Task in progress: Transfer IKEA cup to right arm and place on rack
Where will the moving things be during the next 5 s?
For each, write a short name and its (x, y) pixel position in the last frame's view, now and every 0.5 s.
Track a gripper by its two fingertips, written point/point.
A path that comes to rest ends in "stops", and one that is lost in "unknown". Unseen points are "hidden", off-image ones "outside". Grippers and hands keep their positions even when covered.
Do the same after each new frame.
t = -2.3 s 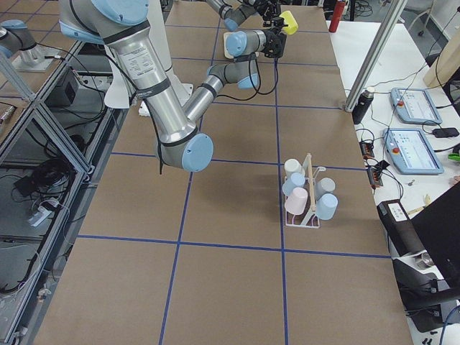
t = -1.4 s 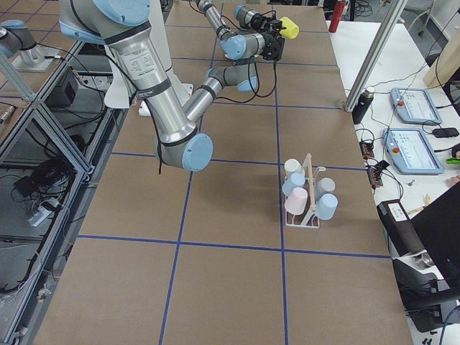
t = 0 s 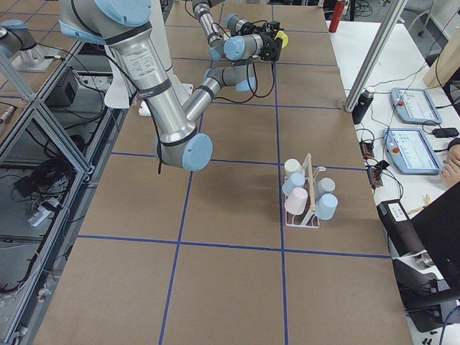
yellow cup: (280, 40) (278, 41) (277, 42) (276, 42) (276, 42) (286, 41) (295, 48) (301, 71) (315, 97) (329, 122) (334, 140)
robot's left gripper: (270, 42)/(270, 42) (268, 44)/(268, 44) (267, 45)/(268, 44) (266, 45)/(266, 45) (263, 49)/(270, 39) (260, 52)/(270, 34) (262, 53)/(270, 34) (265, 57)/(266, 42) (273, 51)/(270, 42) (282, 43)/(278, 39) (287, 28)/(282, 29)
robot's right gripper: (282, 29)/(278, 50) (282, 29)/(277, 50) (282, 29)/(277, 50) (282, 32)/(278, 48) (282, 32)/(279, 47) (288, 30)/(285, 45) (304, 37)/(300, 53) (308, 65)/(306, 81) (318, 87)/(318, 102) (337, 114)/(339, 126) (347, 134)/(350, 145)

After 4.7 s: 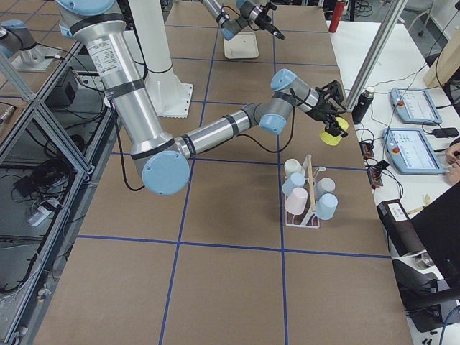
yellow cup: (334, 131) (334, 144) (333, 157) (329, 163) (324, 169) (320, 174) (321, 172) (321, 172) hidden hidden hidden
robot's left gripper: (284, 38)/(280, 37) (288, 21)/(283, 23) (286, 12)/(281, 16) (284, 11)/(279, 16) (284, 11)/(278, 16) (283, 11)/(278, 16) (284, 11)/(278, 16) (284, 7)/(279, 13) outside/(278, 5) outside/(275, 1) outside
robot's right gripper: (343, 123)/(345, 134) (347, 139)/(351, 151) (342, 149)/(345, 161) (335, 154)/(338, 166) (330, 157)/(333, 169) (325, 154)/(329, 169) (326, 150)/(331, 169) (332, 158)/(339, 181) (316, 185)/(324, 210) (301, 204)/(311, 227) (285, 209)/(295, 231)

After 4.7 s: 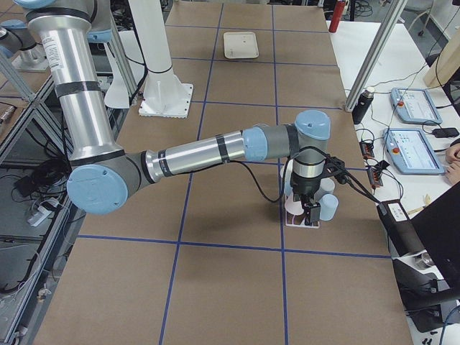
robot's left gripper: outside/(273, 0) outside outside outside outside outside outside outside outside outside outside
robot's right gripper: (297, 202)/(307, 224) (279, 213)/(288, 235) (267, 208)/(271, 232) (262, 201)/(265, 226) (264, 209)/(267, 233) (268, 216)/(271, 241) (263, 223)/(265, 249) (259, 222)/(261, 248) stops

